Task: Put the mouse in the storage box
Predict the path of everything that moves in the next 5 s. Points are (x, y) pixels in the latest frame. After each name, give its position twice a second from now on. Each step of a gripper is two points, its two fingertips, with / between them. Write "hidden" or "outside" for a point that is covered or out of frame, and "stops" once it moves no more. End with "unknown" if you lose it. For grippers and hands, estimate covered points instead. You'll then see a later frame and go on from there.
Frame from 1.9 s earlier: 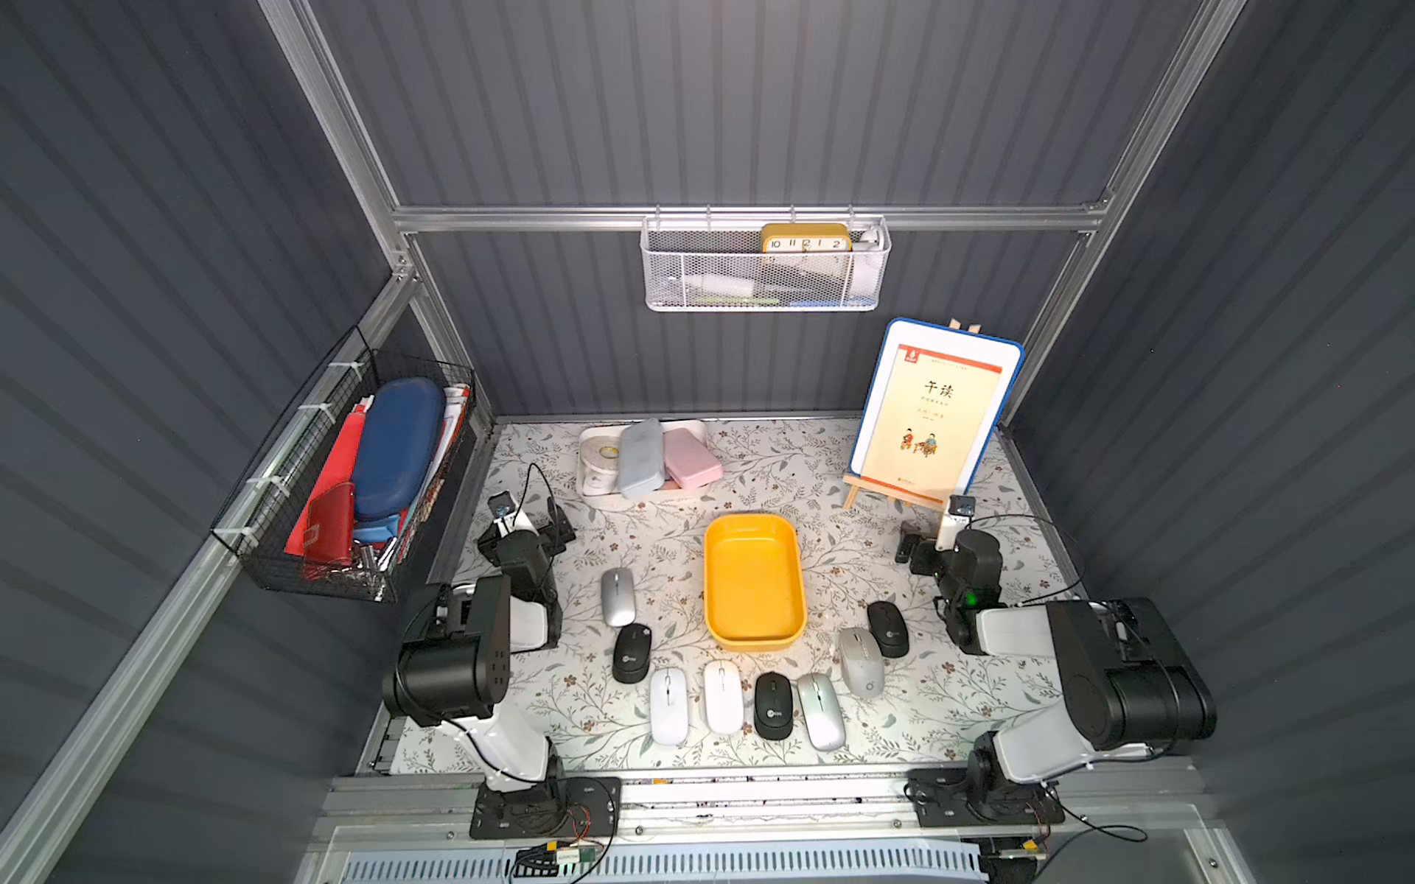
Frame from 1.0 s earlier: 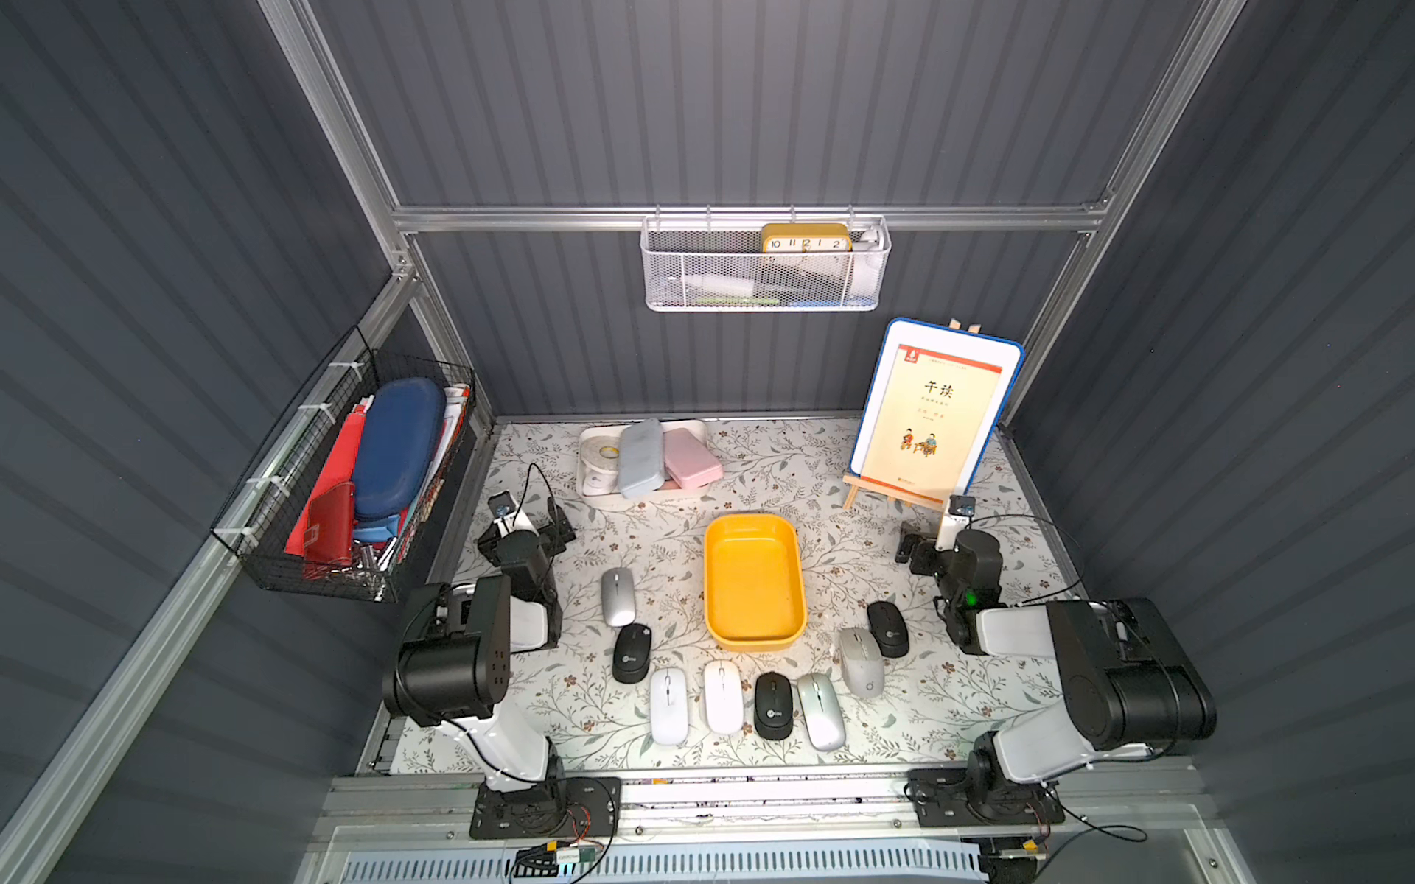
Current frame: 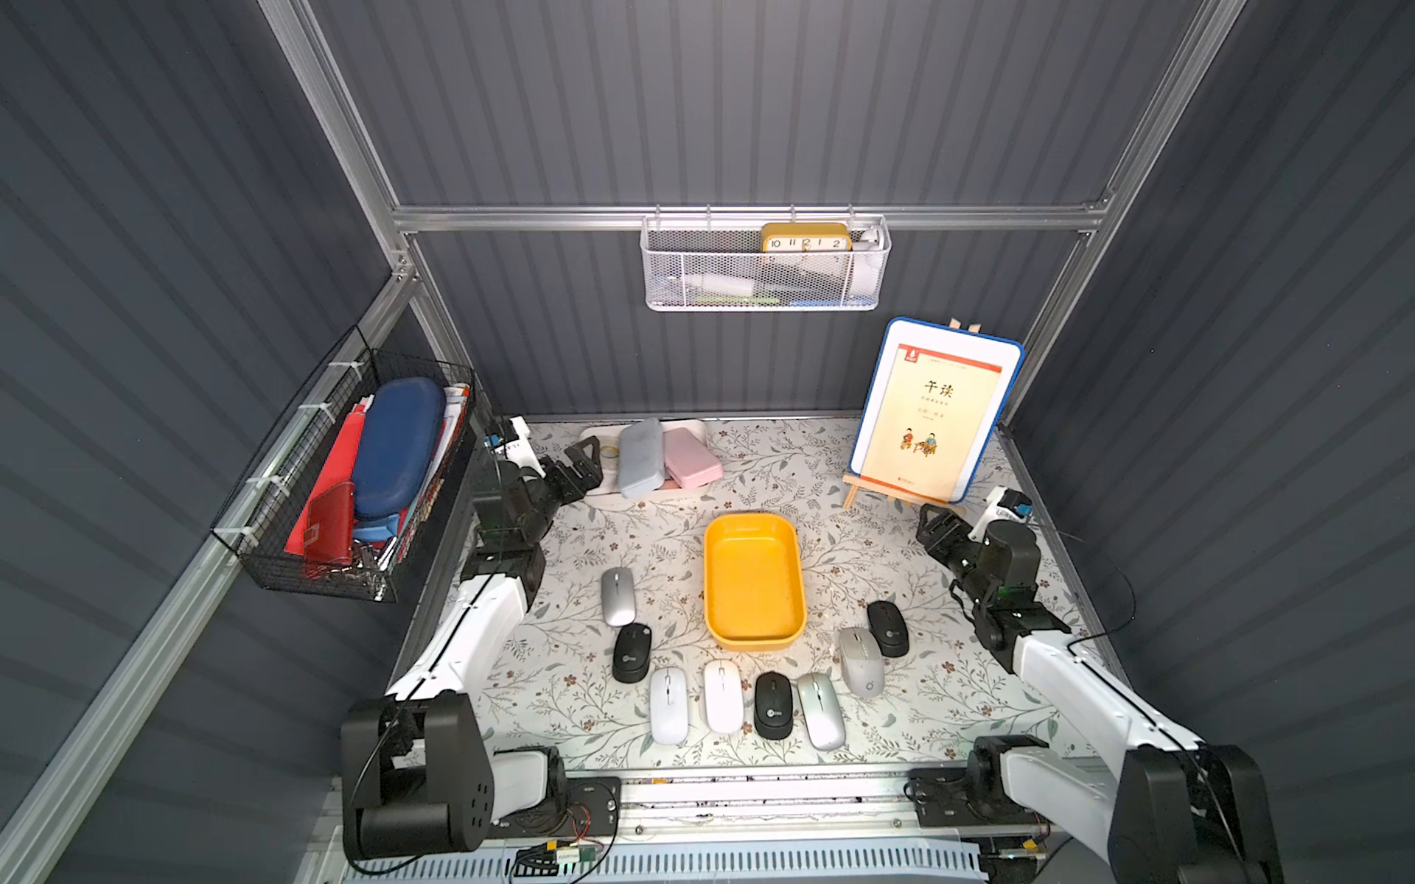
robot's left gripper: (554, 460)/(596, 444) (610, 484)/(621, 457) (643, 480)/(645, 471) (668, 447)/(668, 447) (655, 454)/(655, 453) (647, 480)/(675, 465) (705, 551)/(737, 542) (766, 569)/(797, 564) stops
robot's right gripper: (924, 508)/(950, 526) (897, 523)/(924, 542) (905, 535)/(934, 554) (930, 564)/(946, 571) (928, 576)/(953, 589) (905, 573)/(937, 585) (885, 599)/(925, 608) (872, 614)/(915, 620) (869, 628)/(912, 633) (873, 627)/(908, 631) (860, 609)/(898, 614)

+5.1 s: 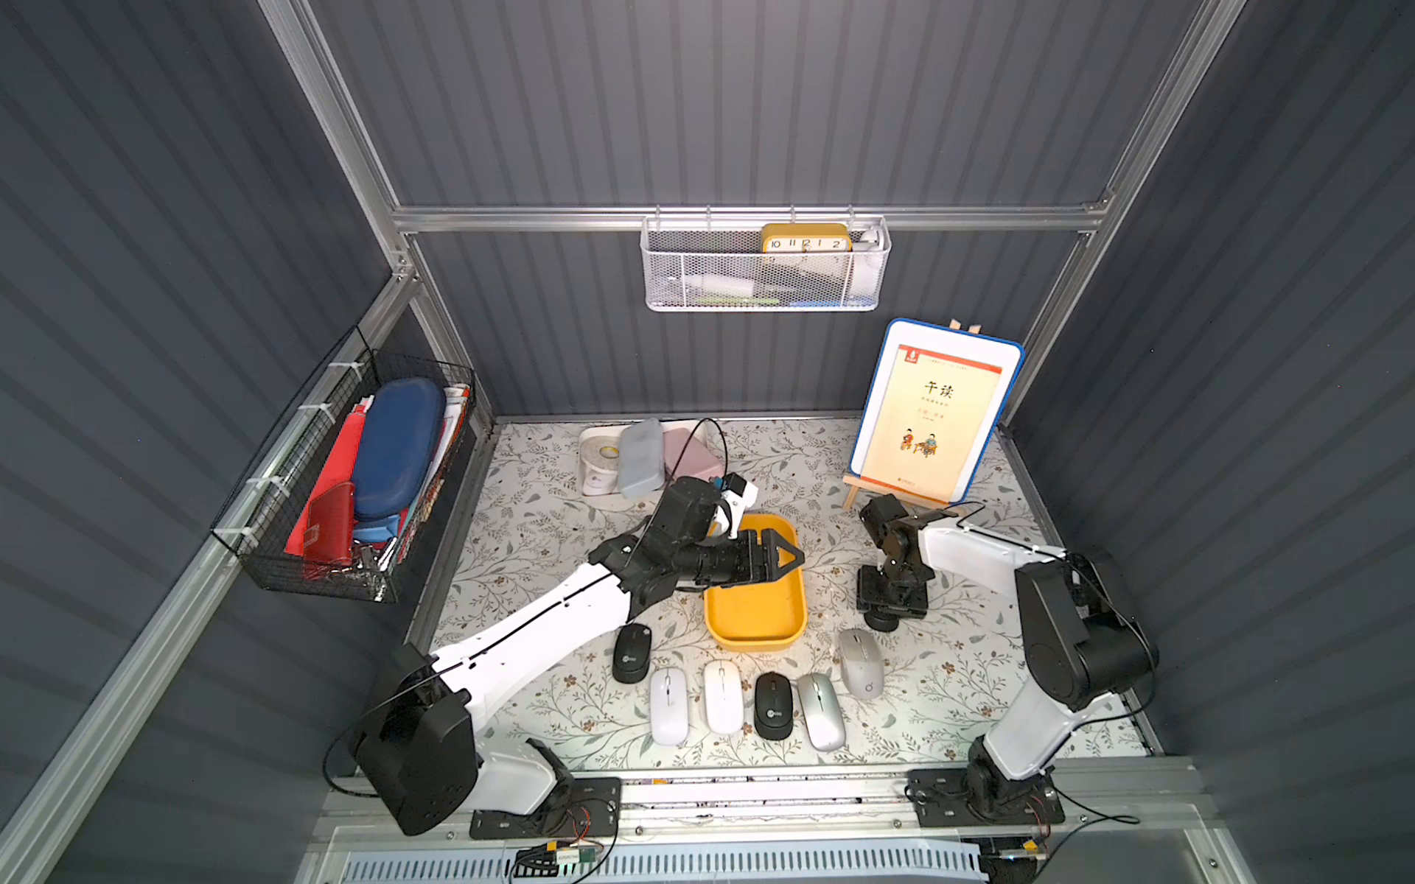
black mouse: (878, 603) (864, 572) (769, 552) (748, 564) (734, 564) (732, 566) (732, 568) (732, 568) hidden hidden hidden
robot's left gripper: (769, 563)/(801, 559) (759, 561)/(792, 556) (657, 541)/(686, 521) (653, 585)/(682, 562) (654, 582)/(683, 559) (657, 579)/(685, 557) (659, 578)/(687, 556) (715, 621)/(745, 607) (764, 636)/(798, 629) (767, 622)/(803, 616) (768, 617)/(805, 610)
robot's right gripper: (863, 611)/(896, 614) (850, 578)/(883, 579) (756, 563)/(789, 555) (736, 579)/(767, 571) (724, 574)/(754, 569) (719, 574)/(750, 571) (711, 564)/(751, 560) (795, 577)/(840, 573) (845, 657)/(898, 654) (839, 669)/(887, 666) (841, 661)/(877, 660)

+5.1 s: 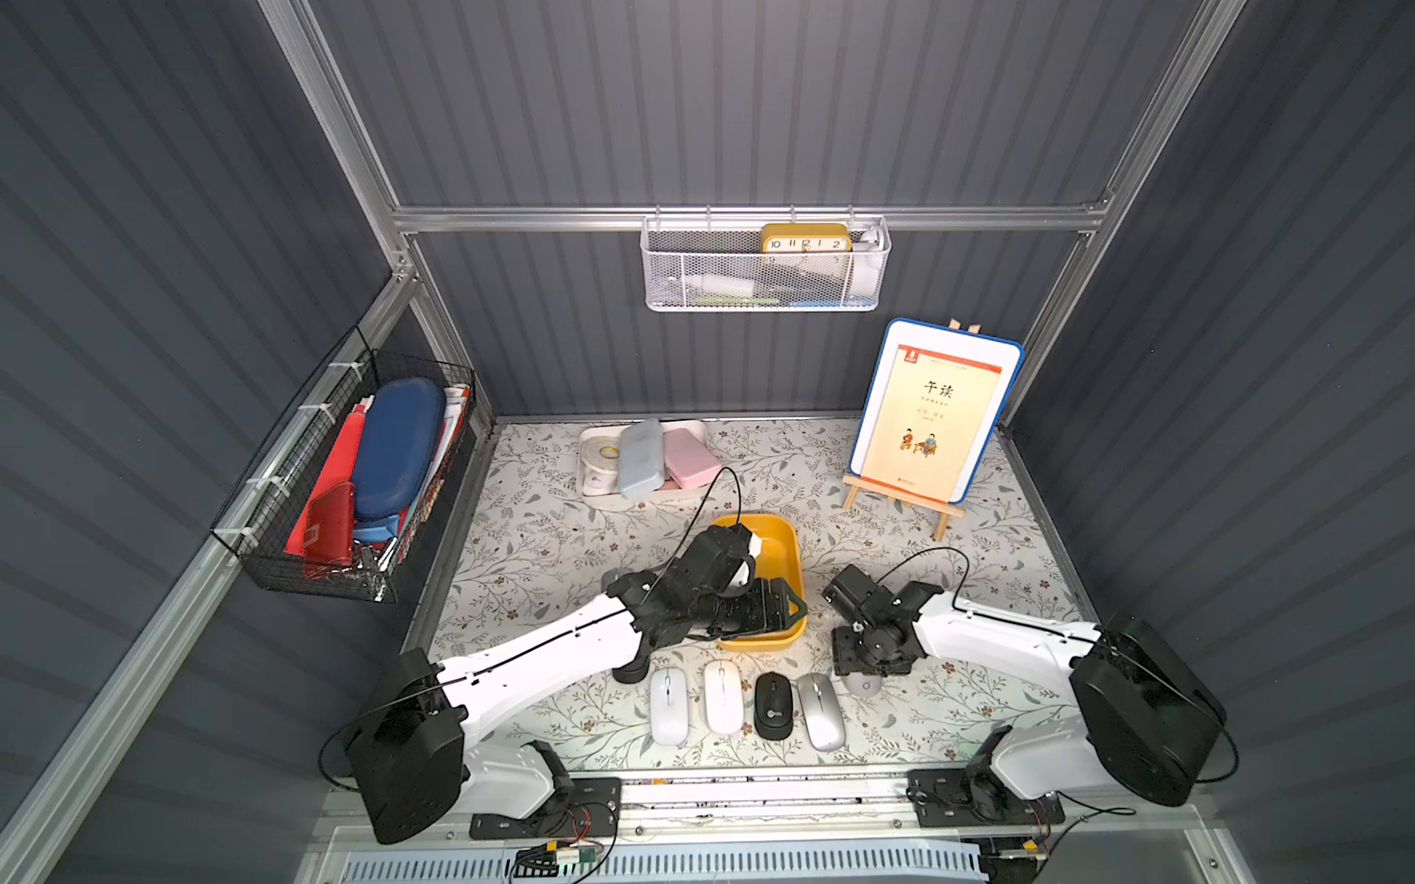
grey mouse: (860, 661) (838, 611) (778, 561) (776, 565) (773, 562) stops
robot's left gripper: (766, 616)/(803, 609) (696, 570)/(730, 553) (649, 560)/(678, 536) (655, 566)/(683, 542) (659, 561)/(685, 538) (658, 557)/(685, 535) (664, 556)/(689, 534) (667, 557)/(692, 535) (729, 592)/(758, 581) (719, 630)/(750, 616) (723, 624)/(755, 609)
robot's right gripper: (841, 661)/(877, 659) (818, 601)/(855, 598) (757, 561)/(791, 553) (755, 562)/(789, 554) (753, 565)/(785, 557) (748, 569)/(780, 562) (748, 565)/(780, 559) (745, 563)/(781, 556) (771, 555)/(811, 549) (816, 715)/(864, 697) (801, 726)/(848, 710)

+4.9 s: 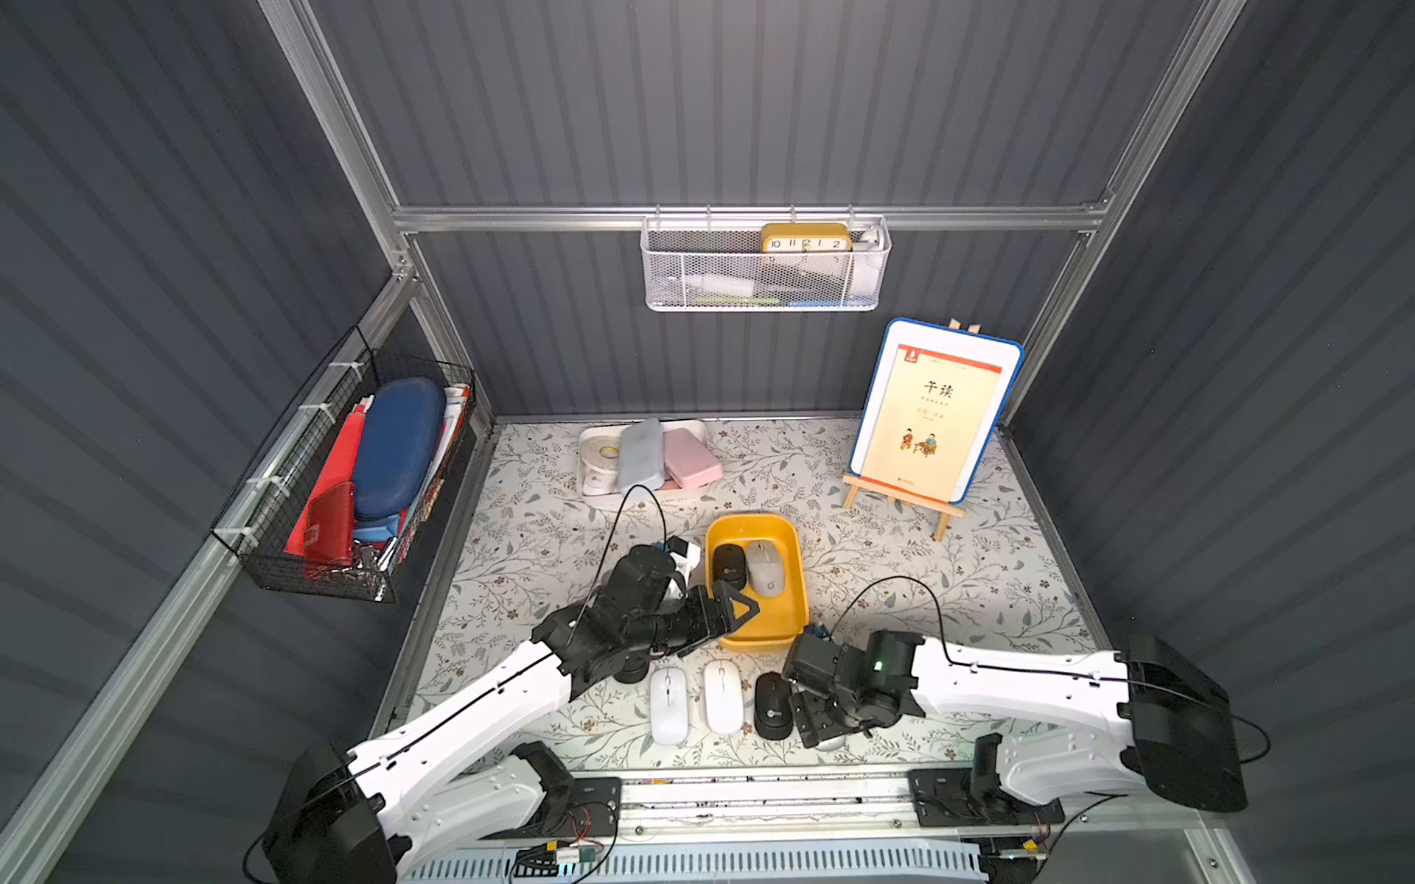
silver mouse: (820, 709) (820, 709) (829, 707) (820, 677) (783, 591) (740, 553) stops
robot's left gripper: (723, 623)/(755, 608) (722, 628)/(755, 613) (717, 631)/(752, 615) (704, 614)/(740, 597) (677, 575)/(710, 553) (610, 571)/(633, 538) (618, 571)/(642, 540) (622, 571)/(646, 542) (638, 573)/(662, 548) (664, 625)/(693, 603) (666, 629)/(694, 605)
robot's right gripper: (802, 727)/(850, 710) (806, 727)/(850, 713) (810, 725)/(848, 712) (810, 698)/(844, 686) (765, 588)/(798, 578) (723, 560)/(752, 551) (719, 563)/(748, 555) (717, 567)/(751, 558) (723, 560)/(762, 546) (766, 707)/(810, 688) (754, 709)/(800, 701)

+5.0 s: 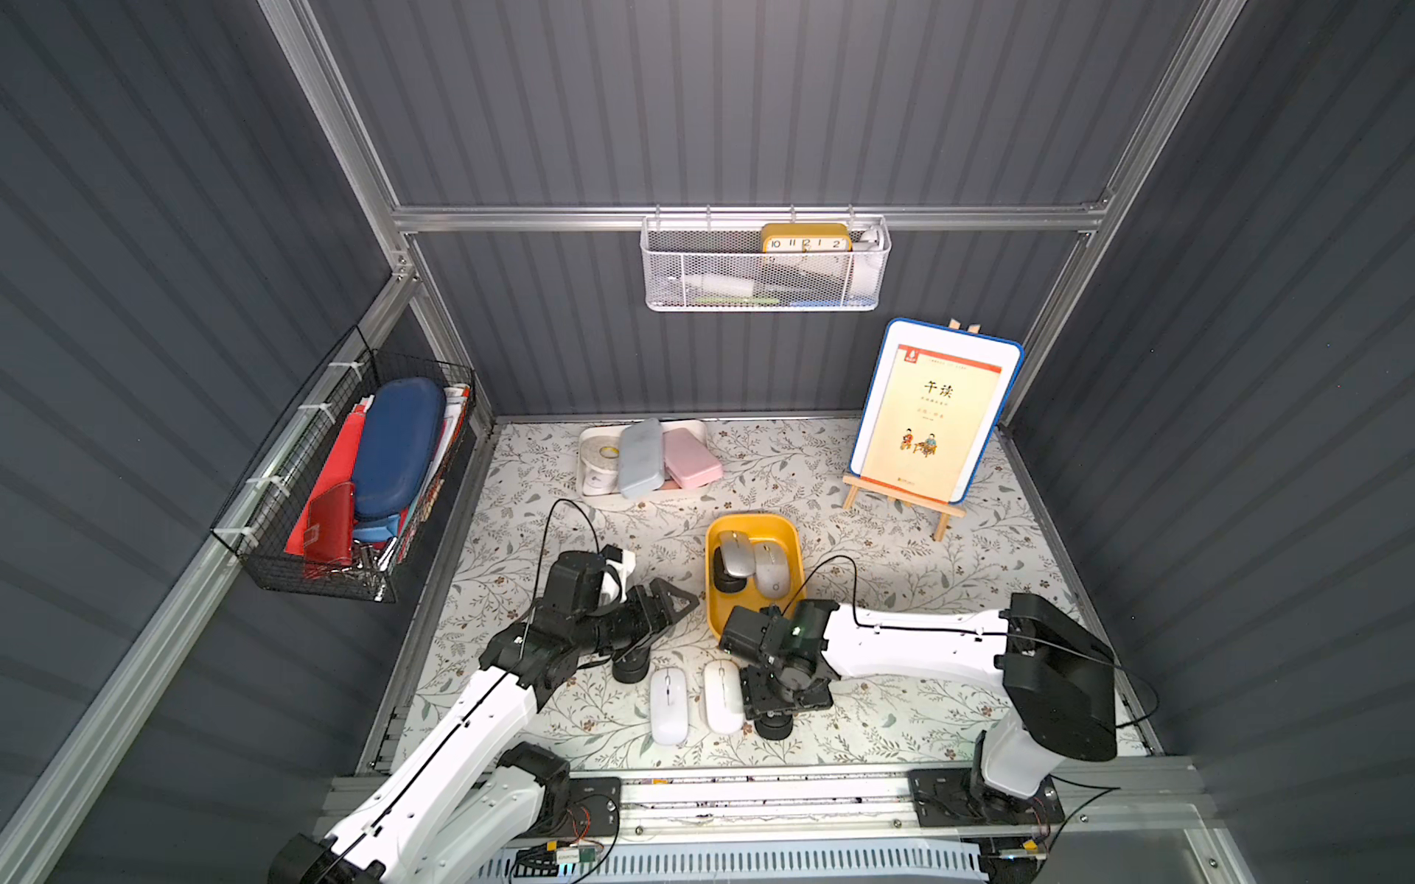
black mouse: (772, 705) (772, 705) (778, 684) (780, 653) (755, 615) (741, 613) stops
robot's left gripper: (666, 626)/(694, 603) (667, 634)/(696, 609) (666, 626)/(696, 601) (673, 585)/(704, 561) (640, 569)/(663, 540) (643, 569)/(666, 540) (645, 568)/(669, 540) (654, 608)/(678, 583) (645, 623)/(671, 595) stops
robot's right gripper: (754, 708)/(800, 700) (753, 709)/(789, 703) (765, 714)/(801, 706) (768, 637)/(805, 630) (736, 608)/(768, 599) (724, 623)/(755, 613) (714, 604)/(753, 591) (712, 684)/(754, 663) (702, 706)/(746, 691) stops

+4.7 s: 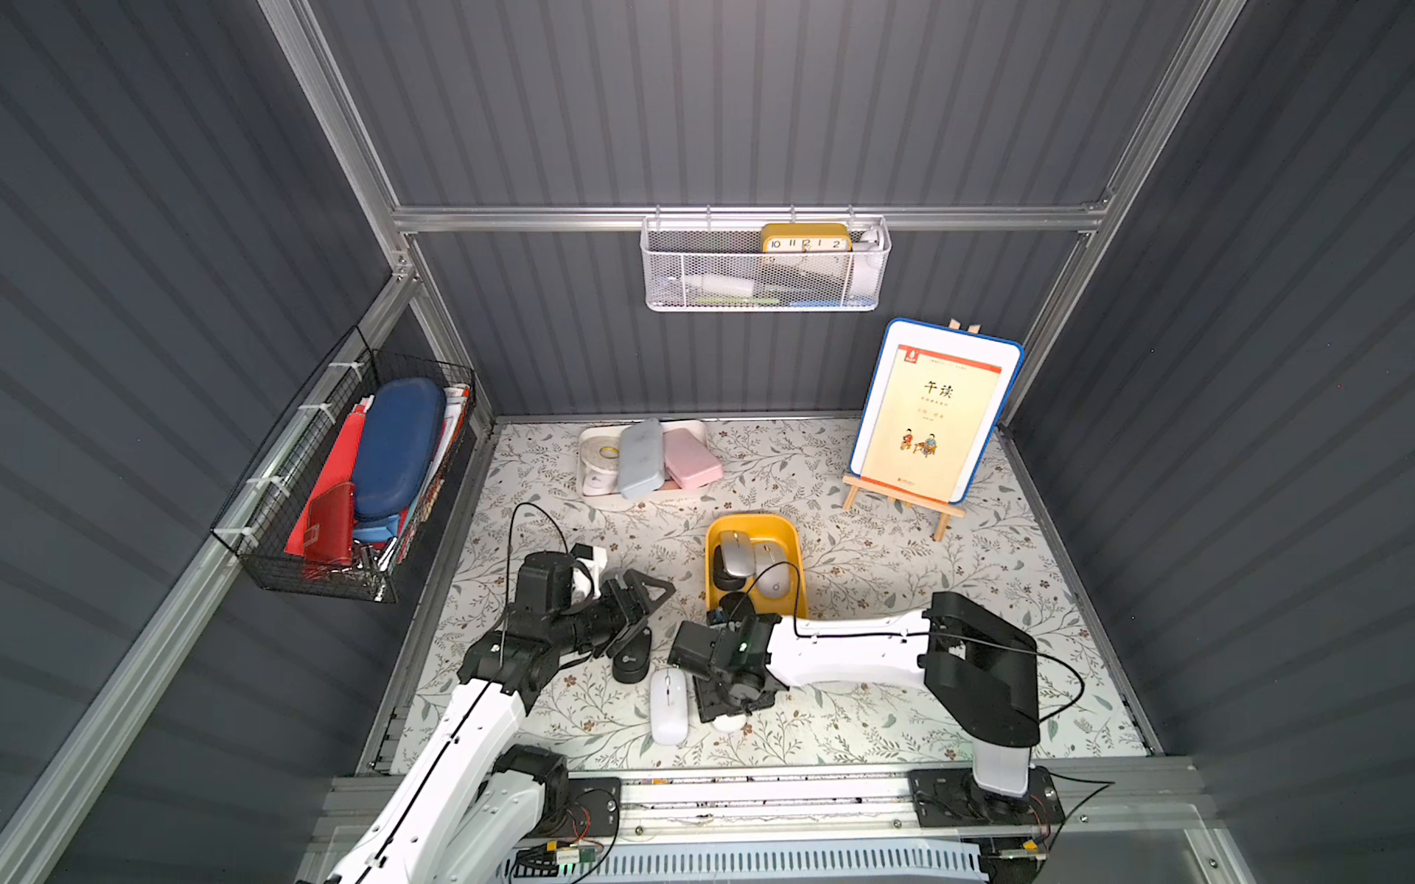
white mouse: (725, 696) (722, 694) (745, 645) (769, 594) (763, 603) (761, 610) (768, 614) stops
white mouse: (668, 705) (668, 705) (668, 705) (668, 705) (668, 705) (668, 705) (668, 705) (668, 705) (668, 705) (668, 705) (695, 665)
robot's left gripper: (645, 617)/(670, 590) (646, 615)/(671, 588) (655, 569)/(681, 542) (677, 566)/(703, 546) (664, 599)/(694, 578) (658, 601)/(690, 580) (665, 621)/(702, 602) (637, 694)/(682, 664) (646, 713)/(694, 689) (652, 719)/(695, 706) (674, 691)/(708, 686)
robot's right gripper: (707, 706)/(743, 697) (699, 716)/(733, 699) (737, 604)/(773, 595) (752, 598)/(784, 590) (743, 607)/(775, 598) (739, 600)/(776, 590) (750, 586)/(789, 577) (799, 606)/(847, 599) (808, 611)/(853, 608) (808, 613)/(852, 610) (813, 622)/(858, 620)

